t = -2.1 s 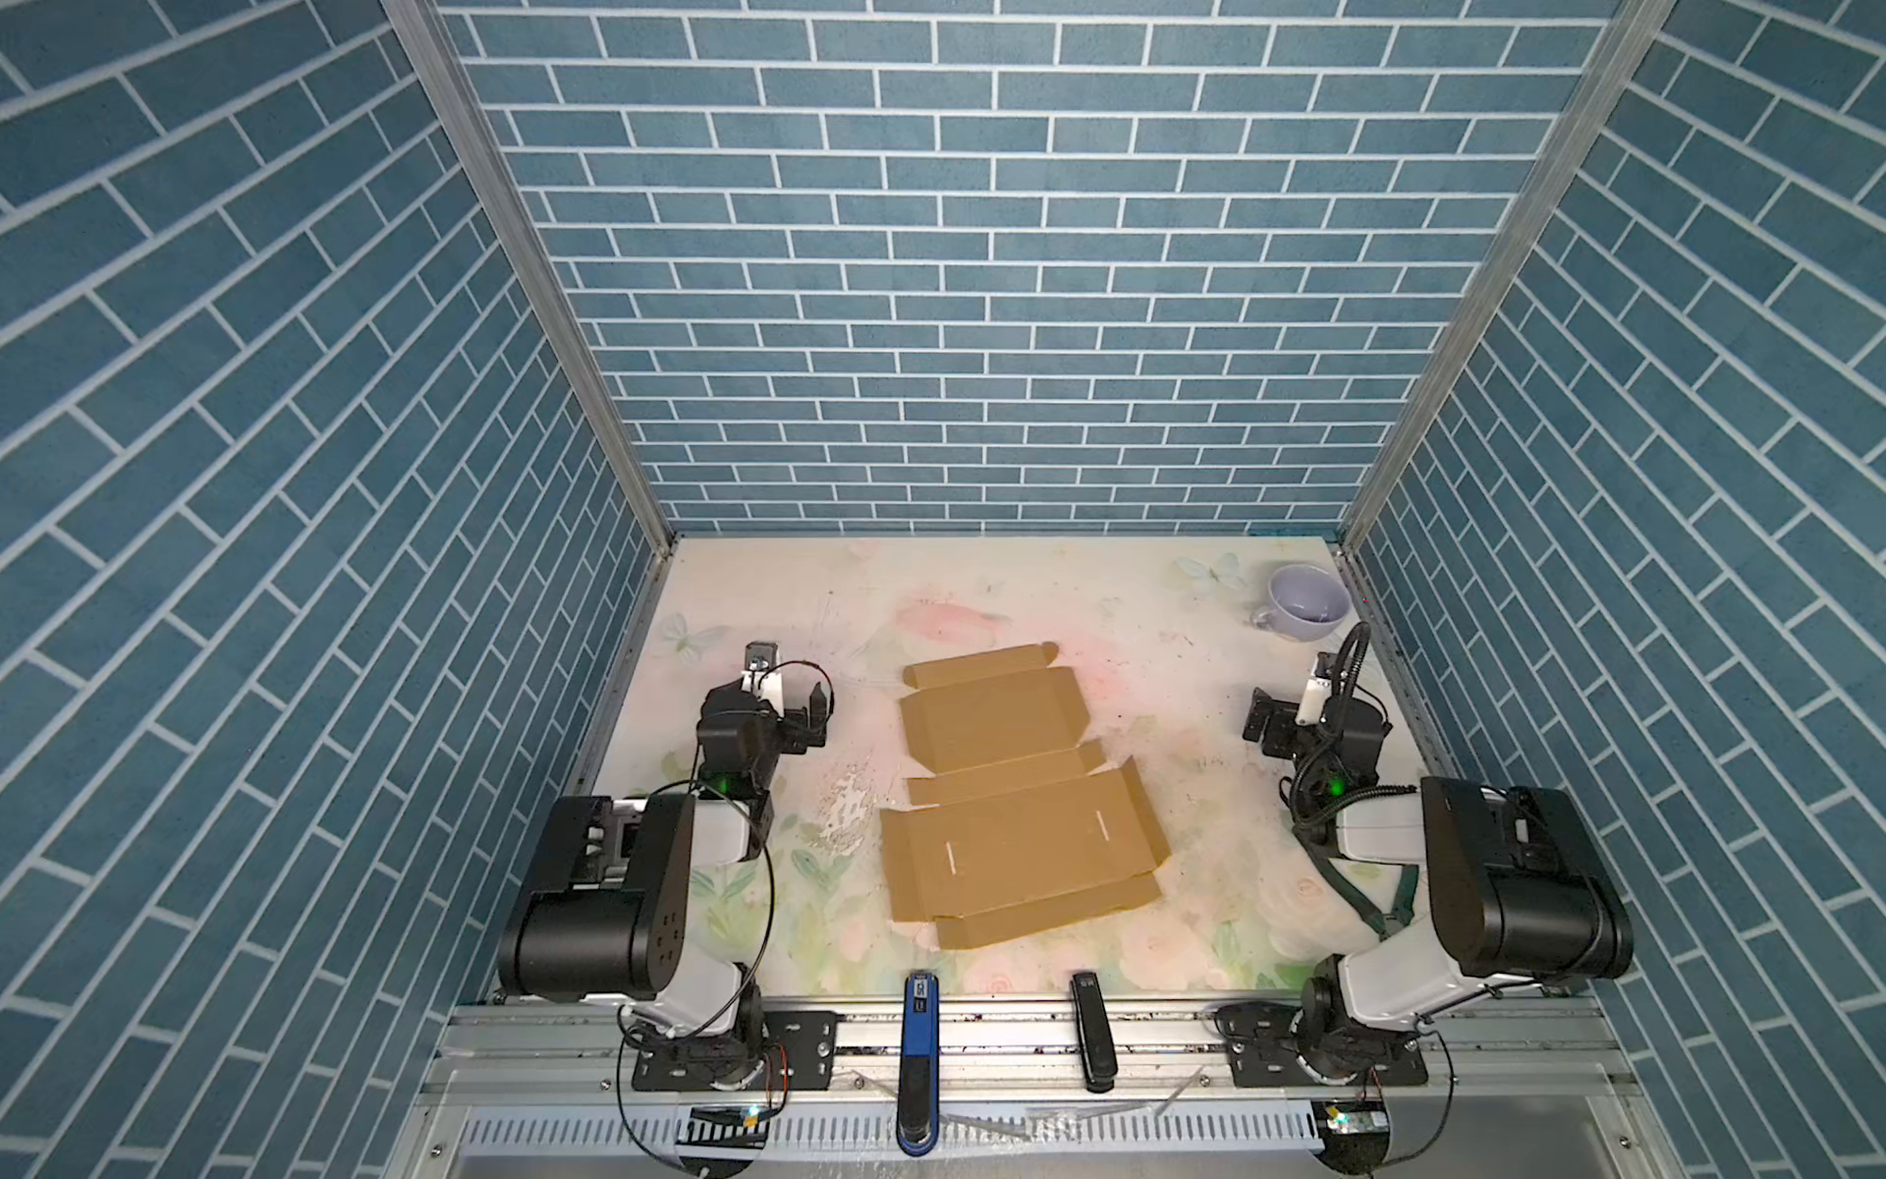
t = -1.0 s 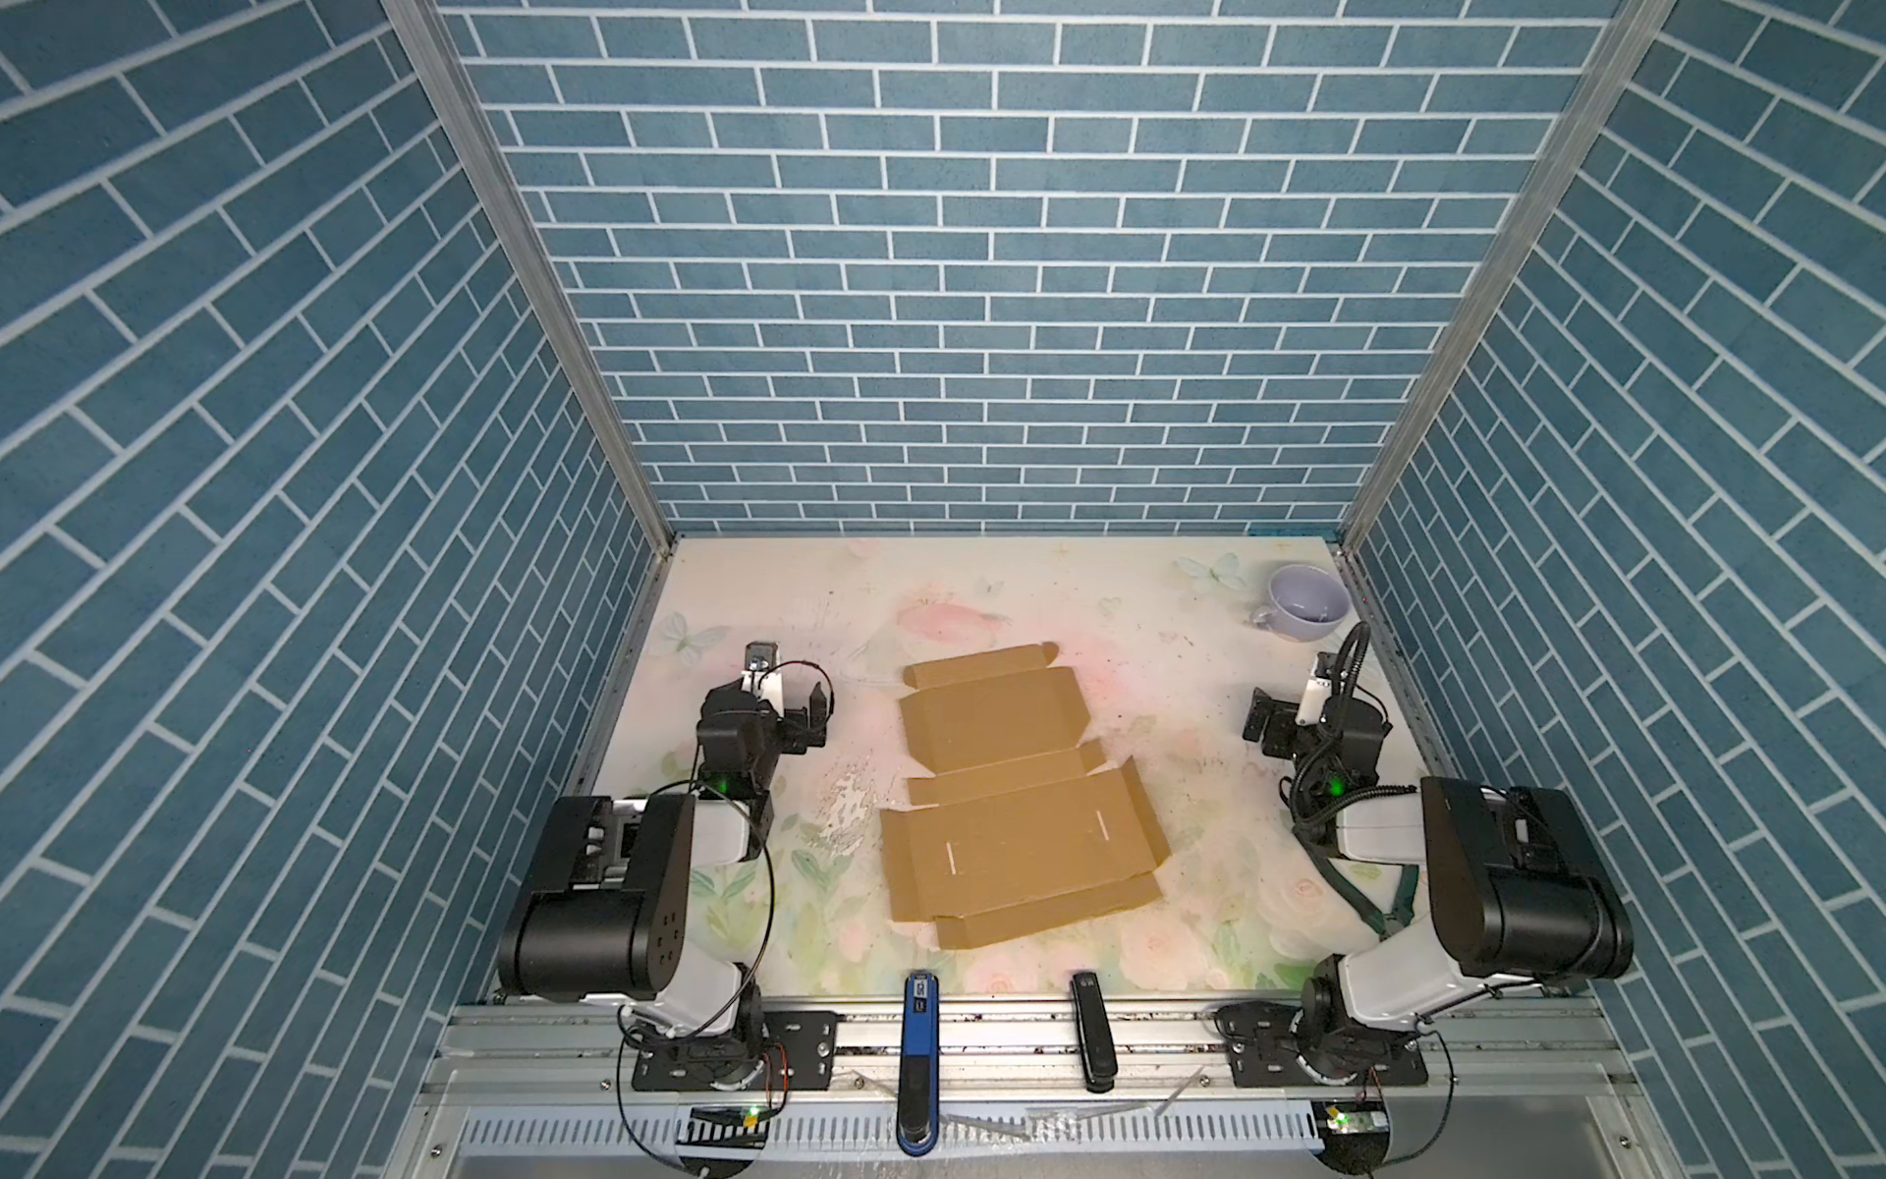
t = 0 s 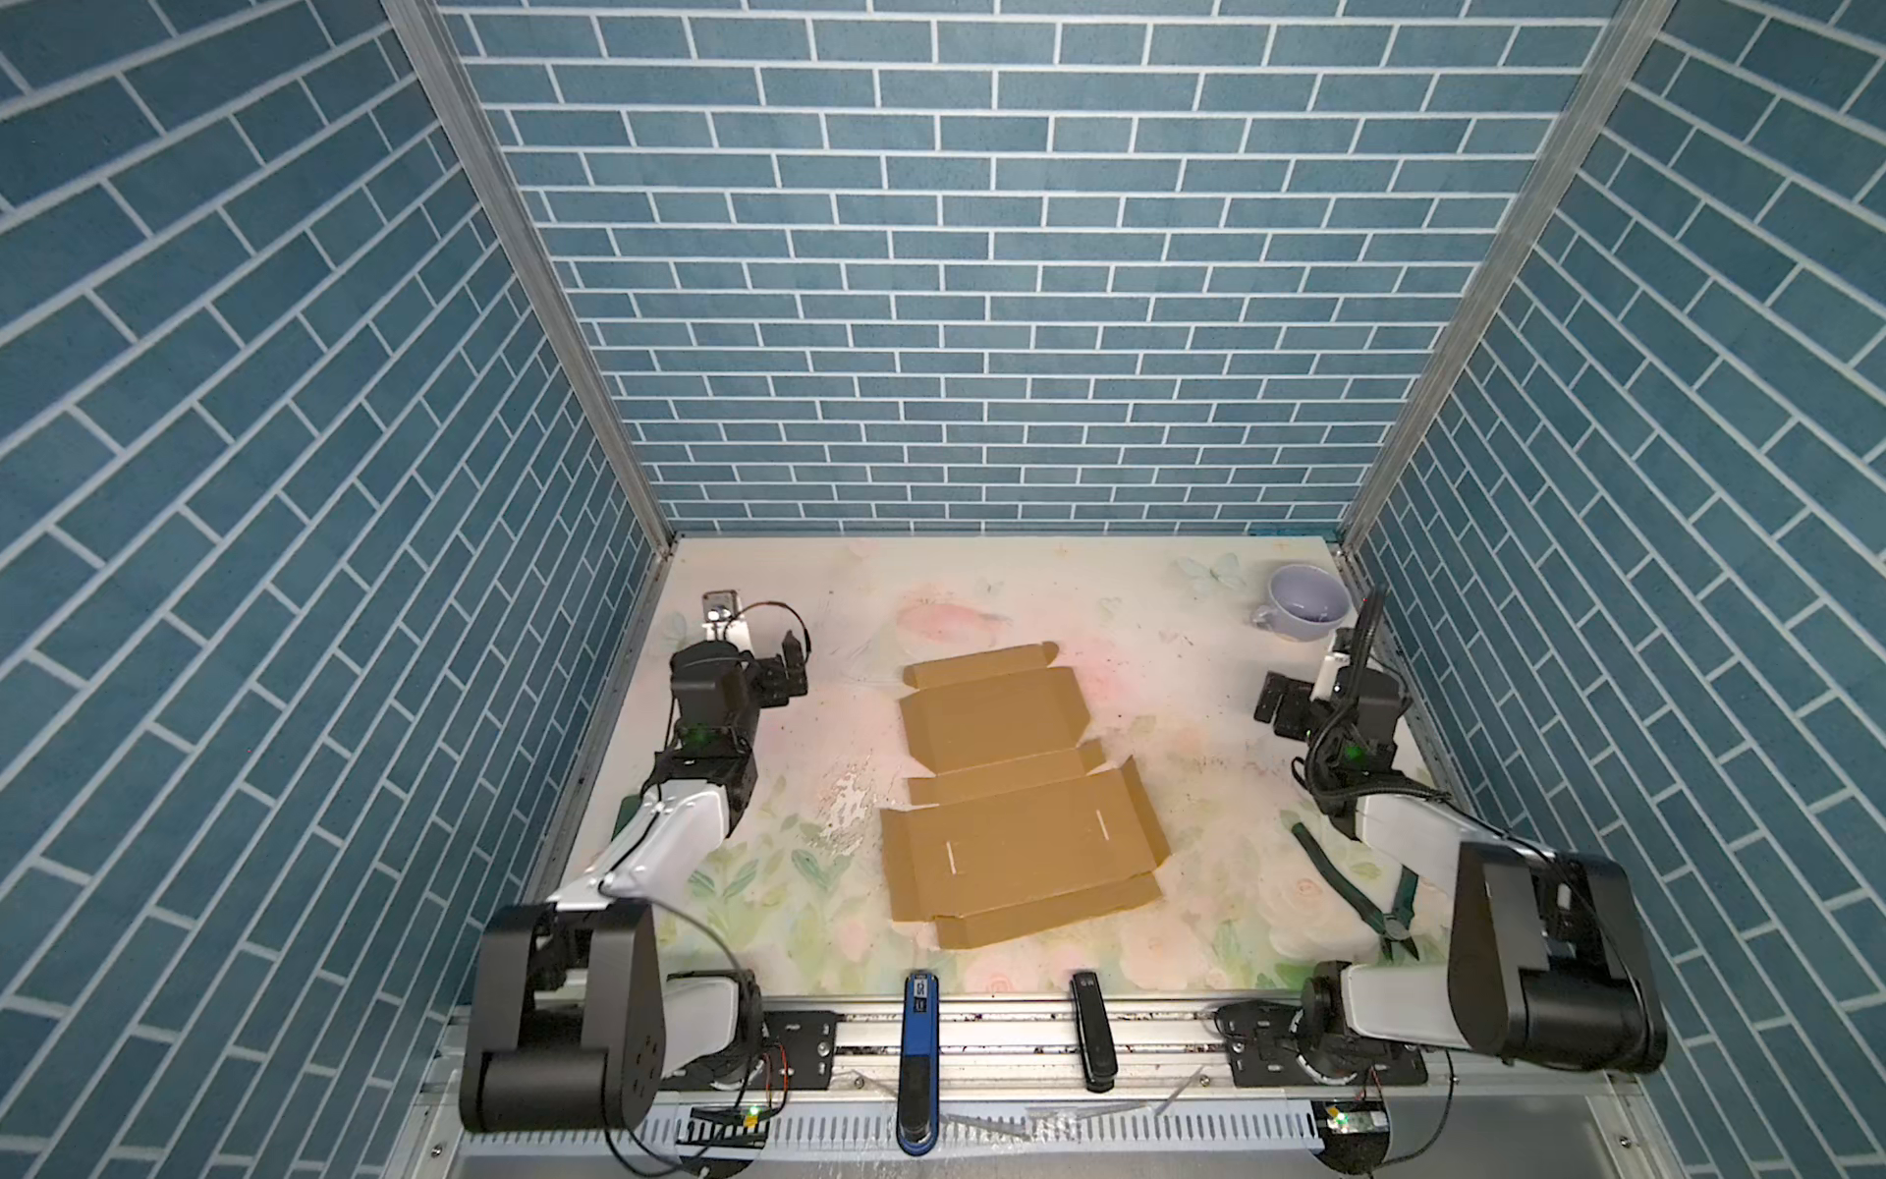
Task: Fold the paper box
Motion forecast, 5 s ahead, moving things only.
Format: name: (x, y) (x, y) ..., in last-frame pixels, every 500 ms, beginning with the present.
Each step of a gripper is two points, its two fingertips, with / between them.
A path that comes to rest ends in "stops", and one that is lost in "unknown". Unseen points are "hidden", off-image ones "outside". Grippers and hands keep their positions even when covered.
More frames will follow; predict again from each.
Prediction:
robot's left gripper: (712, 644)/(788, 636) (718, 655)/(788, 626) (860, 679)/(932, 678) (925, 729)/(974, 734) (969, 739)/(989, 742) (967, 755)/(976, 756) (973, 764)/(980, 765) (980, 762)/(987, 763) (988, 749)/(999, 749) (979, 741)/(990, 742) (967, 730)/(980, 730)
robot's right gripper: (1272, 676)/(1345, 693) (1233, 709)/(1301, 747) (1182, 837)/(1224, 863) (1120, 881)/(1158, 904) (1116, 895)/(1150, 924) (1108, 872)/(1135, 903) (1131, 840)/(1153, 867) (1115, 824)/(1131, 840) (1117, 799)/(1139, 817) (1117, 777)/(1145, 790) (1115, 783)/(1139, 786)

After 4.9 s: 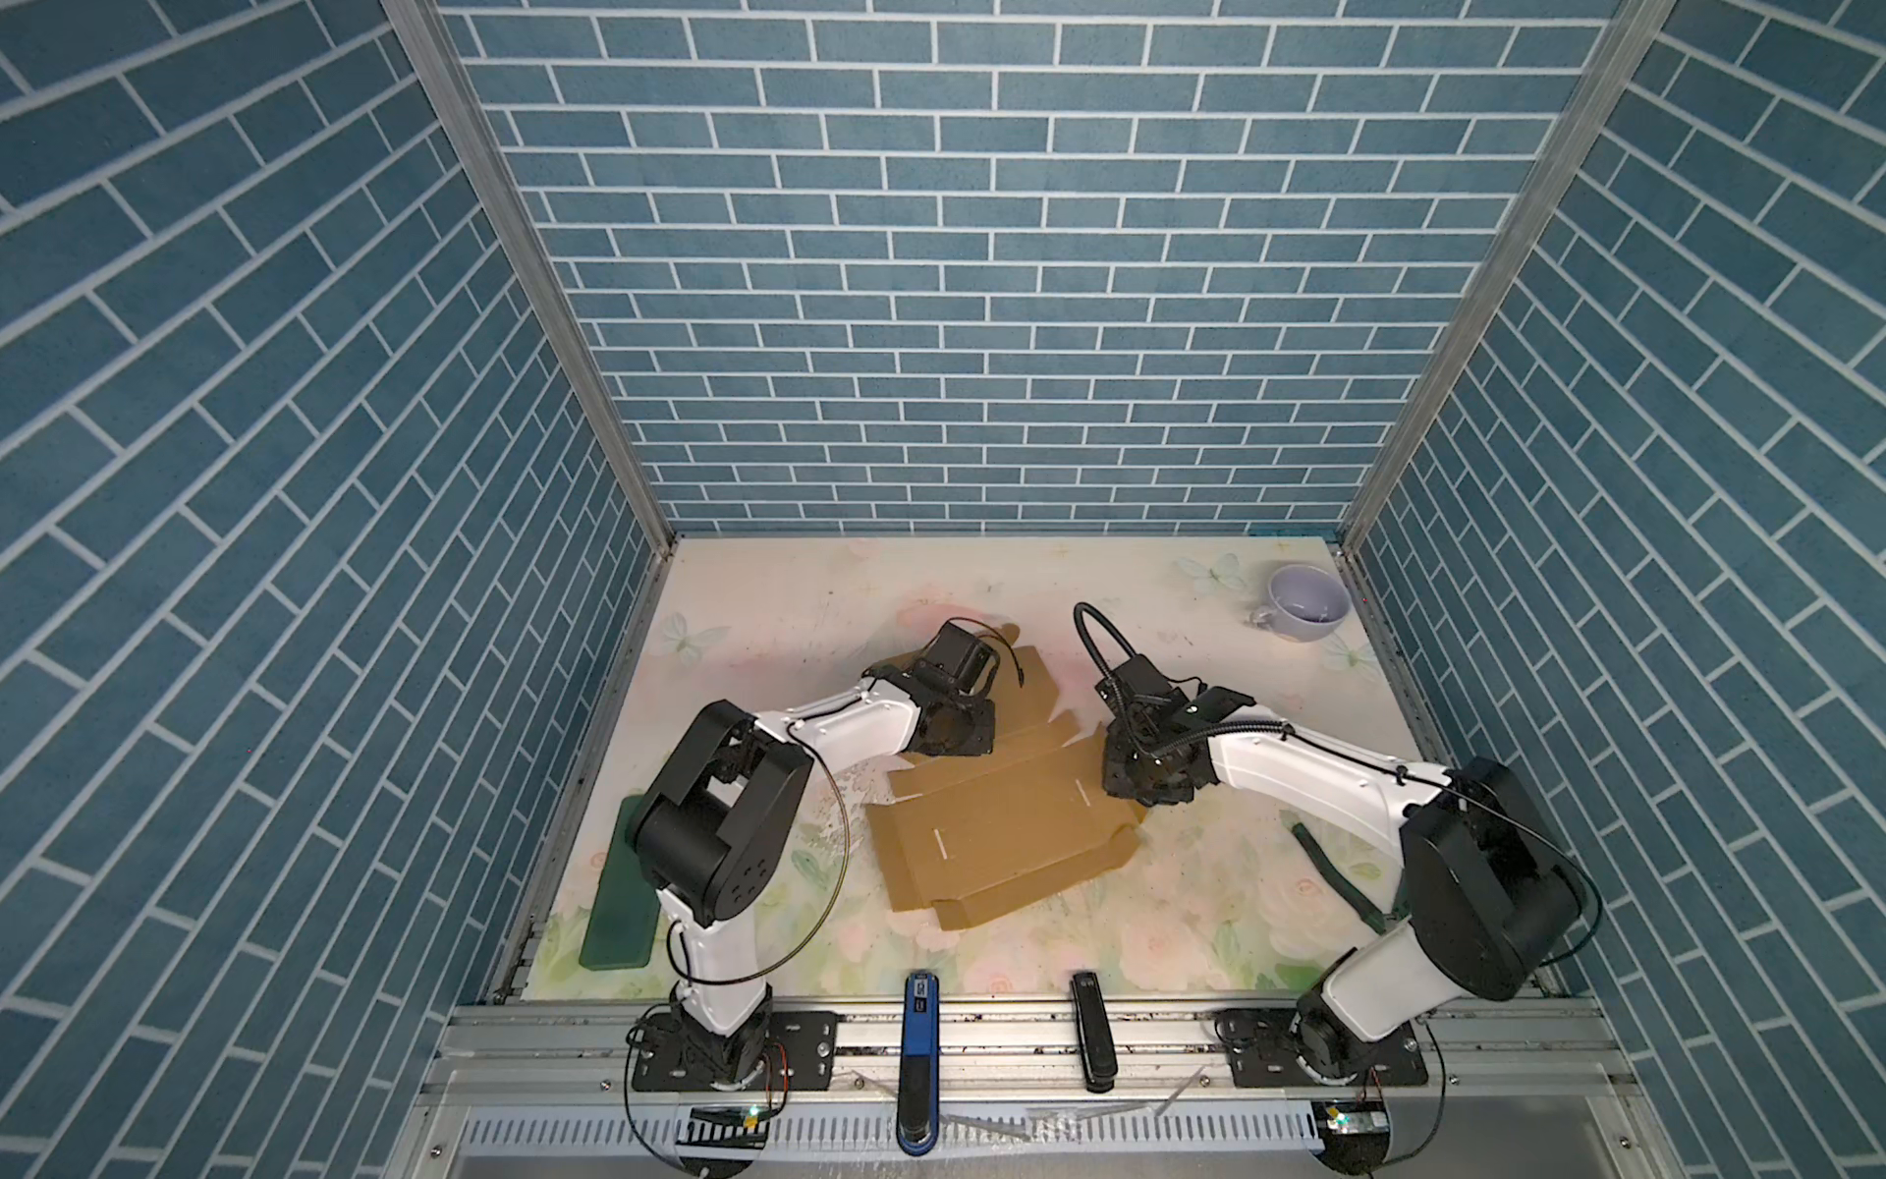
brown cardboard box: (999, 781) (1003, 737) (994, 740) (987, 755) (987, 753) (986, 751) (983, 746) (985, 735) (1018, 724) (1044, 721) (1052, 722)
robot's left gripper: (968, 735)/(980, 735) (947, 651)/(977, 653) (912, 640)/(946, 643) (895, 641)/(931, 641) (912, 696)/(931, 694) (922, 710)/(932, 709) (926, 728)/(935, 727) (922, 731)/(944, 728) (921, 651)/(957, 649) (953, 585)/(986, 594) (987, 595)/(1014, 604)
robot's right gripper: (1114, 781)/(1141, 785) (1122, 742)/(1124, 741) (1100, 709)/(1101, 708) (1096, 658)/(1121, 635) (1095, 766)/(1132, 775) (1088, 800)/(1115, 827) (1053, 775)/(1071, 801) (1065, 751)/(1069, 754) (1108, 693)/(1109, 693) (1114, 652)/(1115, 652) (1112, 652)/(1113, 652)

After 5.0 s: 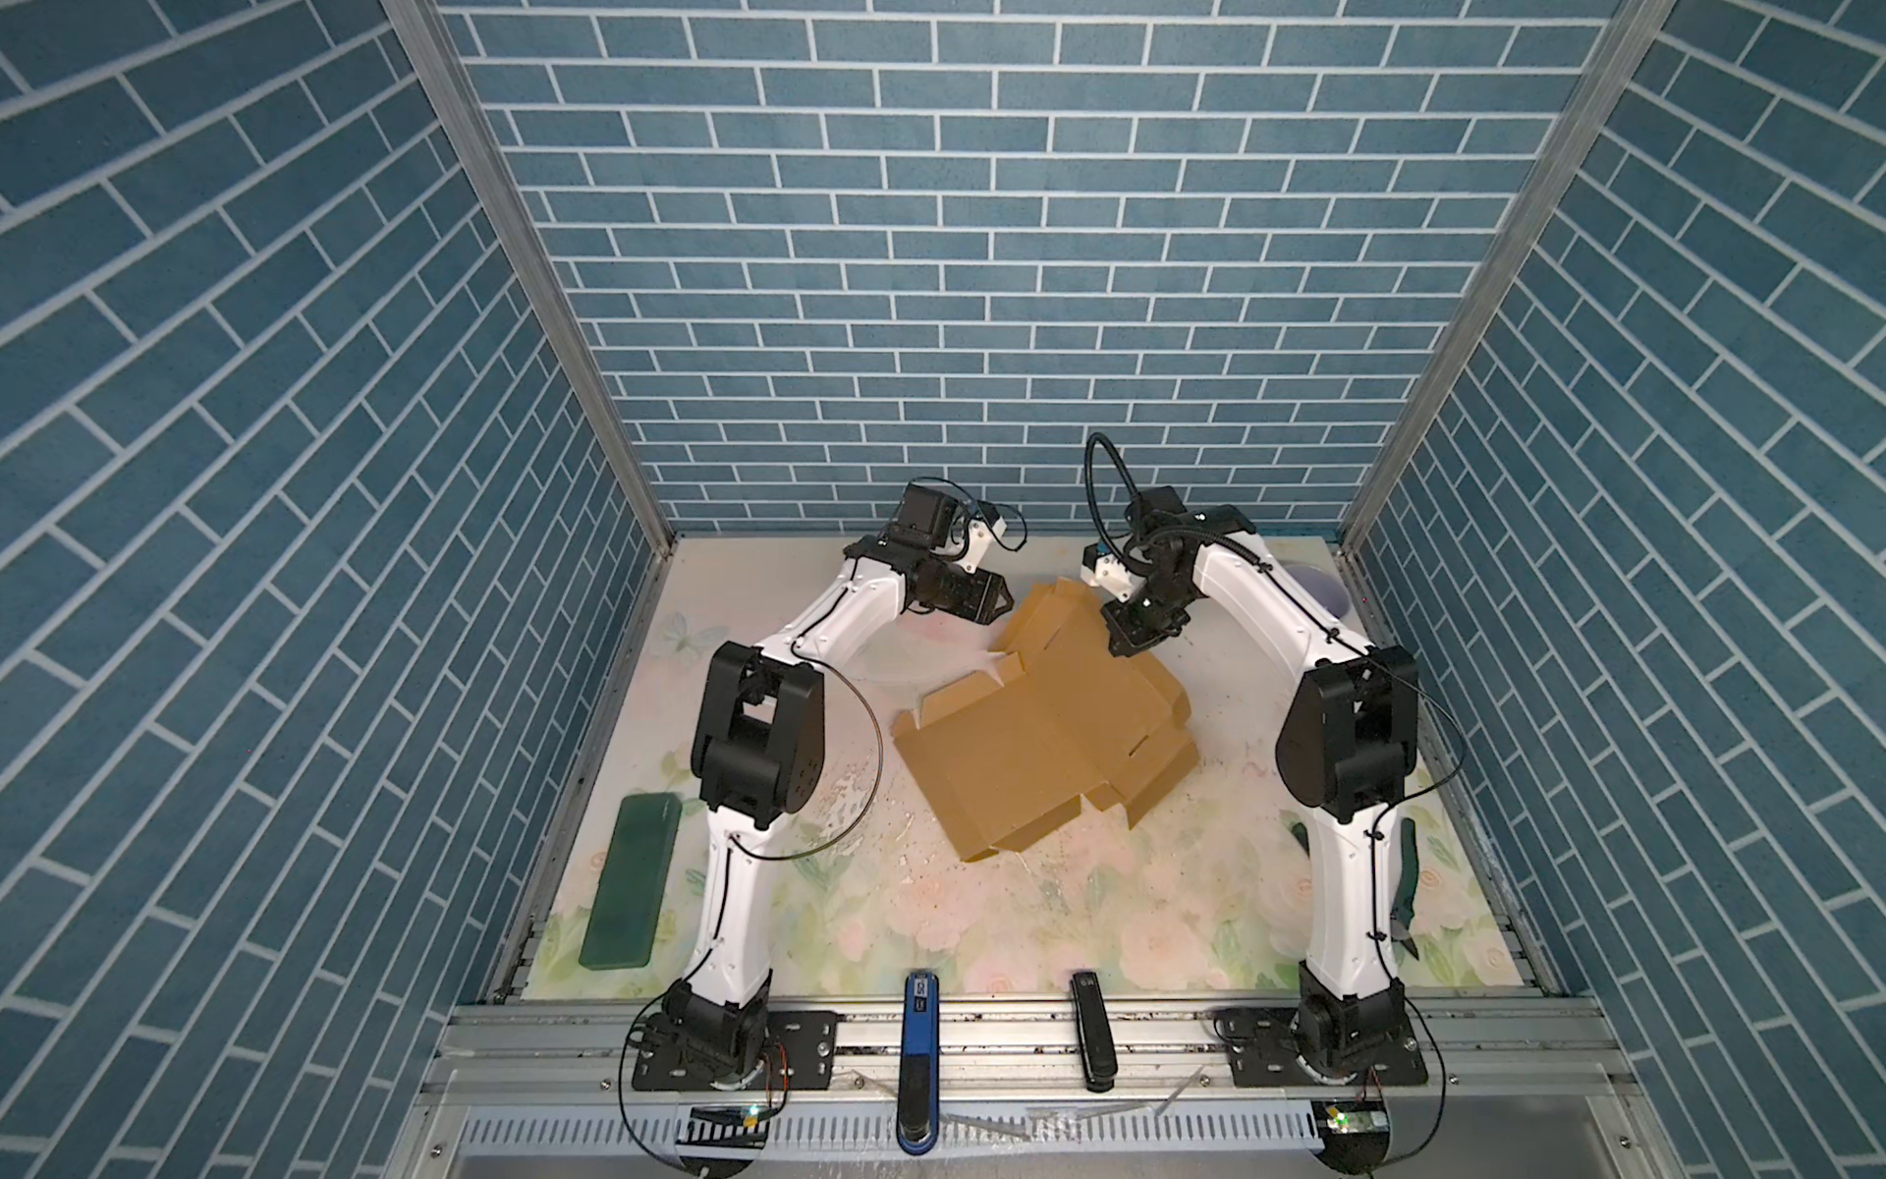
robot's left gripper: (984, 595)/(1011, 604) (1013, 610)/(1033, 617) (1020, 610)/(1025, 611) (991, 617)/(993, 618) (936, 632)/(939, 632) (916, 651)/(919, 651) stops
robot's right gripper: (1112, 652)/(1113, 652) (1105, 653)/(1106, 653) (1101, 652)/(1102, 651) (1094, 631)/(1119, 617) (1111, 576)/(1145, 576) (1070, 598)/(1096, 626) (1052, 560)/(1066, 598) (1035, 566)/(1046, 600) (1034, 573)/(1039, 592) stops

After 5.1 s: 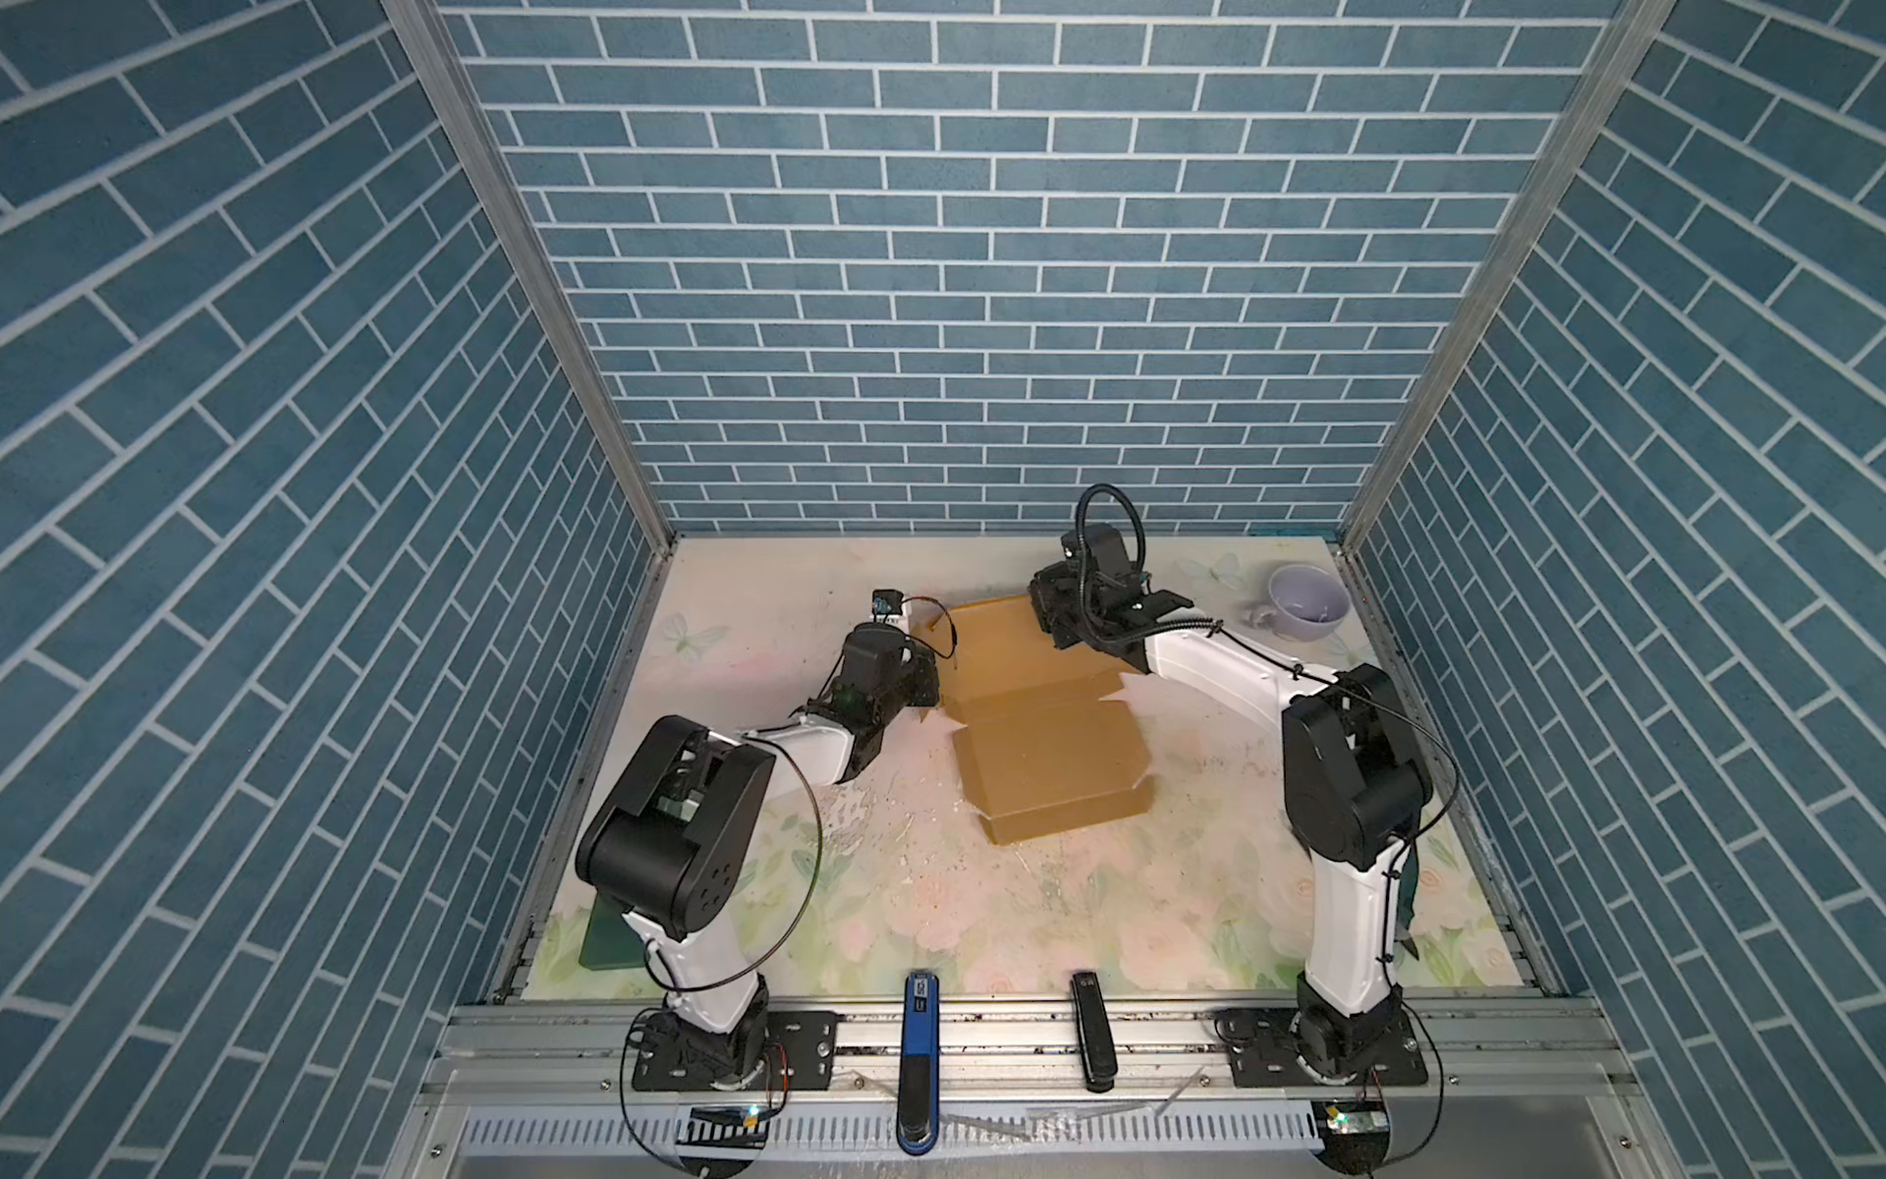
robot's left gripper: (922, 653)/(925, 653) (928, 650)/(930, 650) (925, 649)/(932, 649) (915, 652)/(934, 653) (869, 636)/(899, 633) (876, 667)/(904, 664) (887, 667)/(916, 664) (887, 700)/(917, 698) (912, 711)/(941, 711) (933, 716)/(962, 719) (930, 708)/(959, 712)

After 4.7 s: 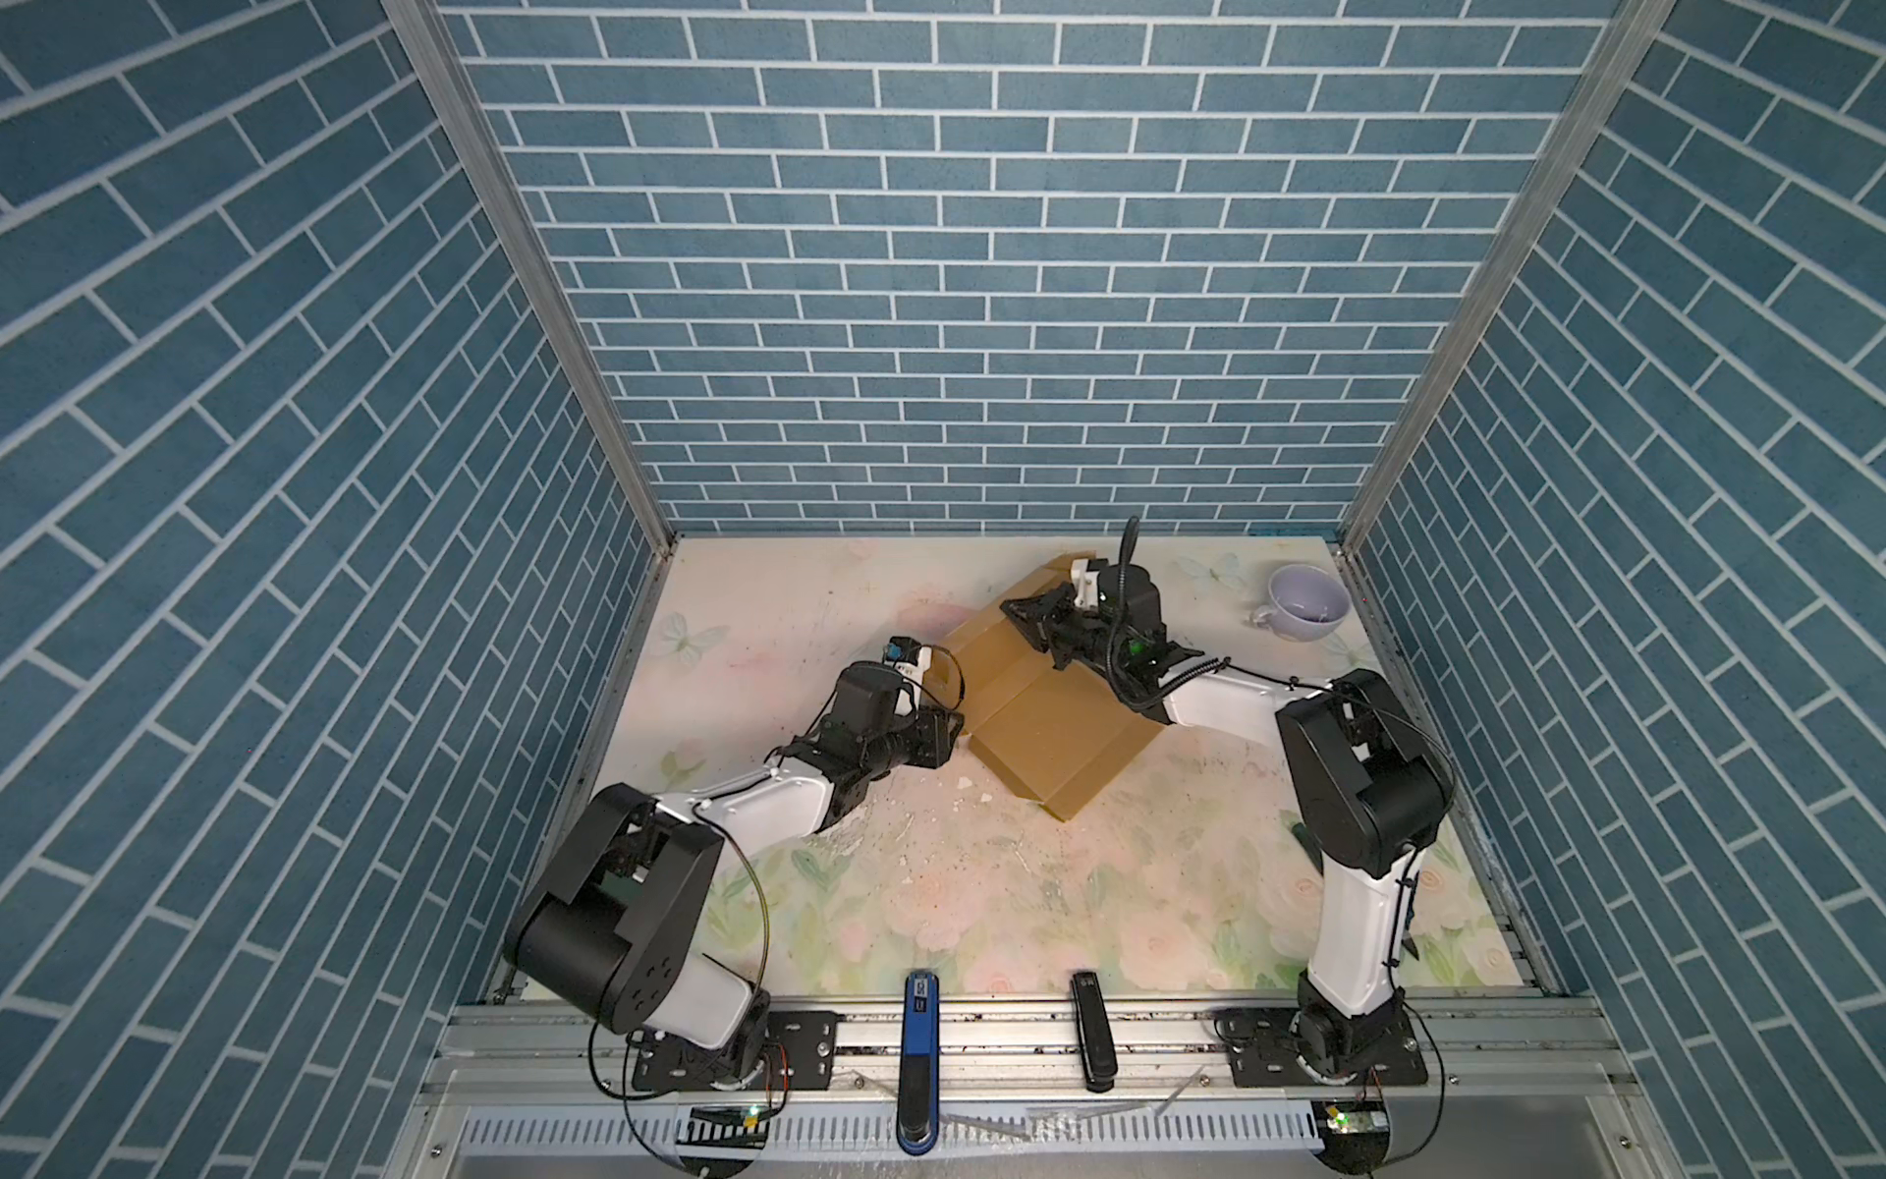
robot's left gripper: (934, 717)/(963, 720) (918, 706)/(949, 712) (897, 729)/(923, 735) (922, 722)/(944, 729) (944, 714)/(964, 721) (957, 712)/(977, 719) (959, 707)/(981, 713) (968, 700)/(987, 703) (969, 697)/(983, 698) stops
robot's right gripper: (1001, 606)/(1002, 606) (1002, 606)/(1003, 607) (1003, 605)/(1003, 606) (1006, 610)/(1006, 611) (1012, 609)/(1013, 610) (1015, 610)/(1015, 611) (1018, 615)/(1018, 615) (1024, 614)/(1024, 615) (1030, 615)/(1030, 615) (1031, 619)/(1033, 628) (1035, 620)/(1038, 629)

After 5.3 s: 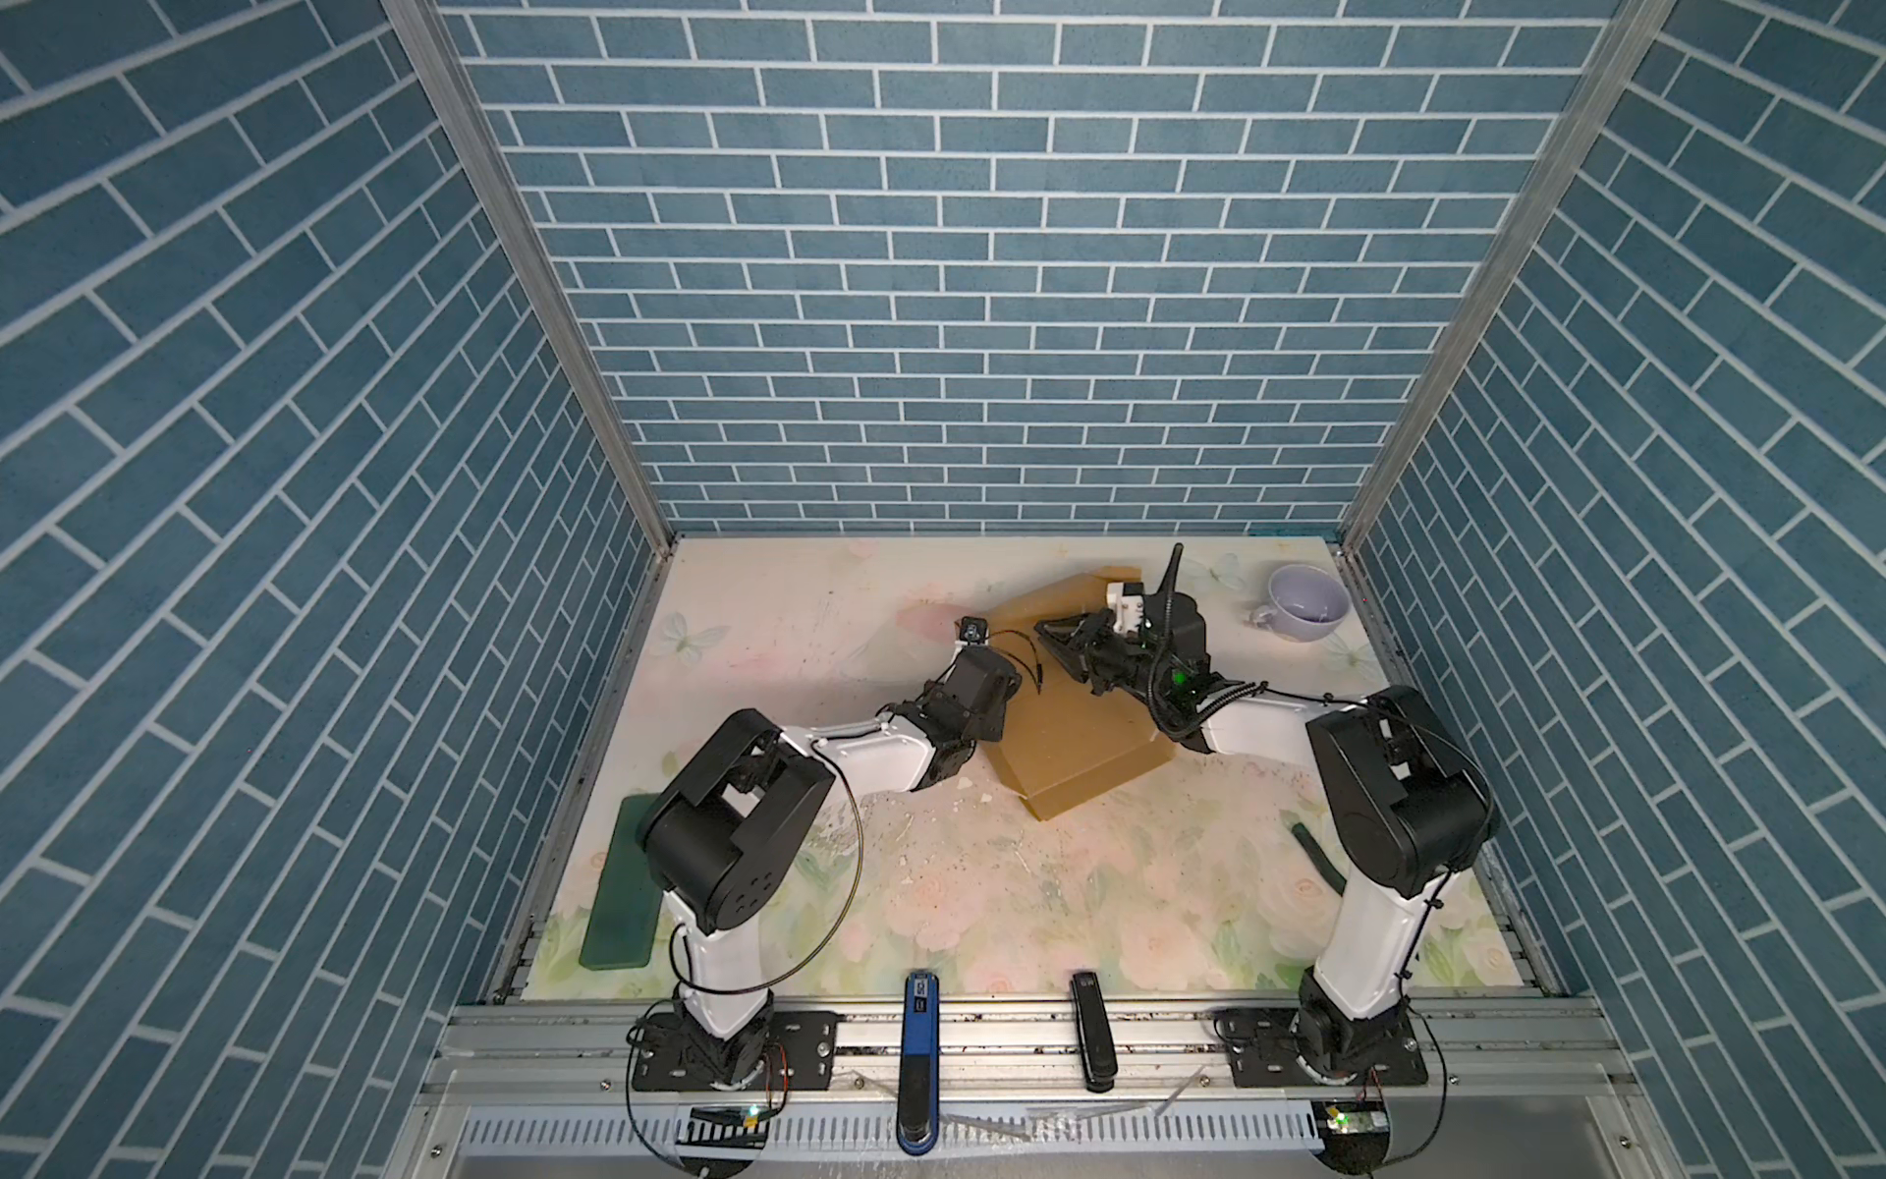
robot's right gripper: (1038, 624)/(1041, 634) (1045, 611)/(1053, 632) (1047, 594)/(1056, 615) (1046, 588)/(1054, 606) stops

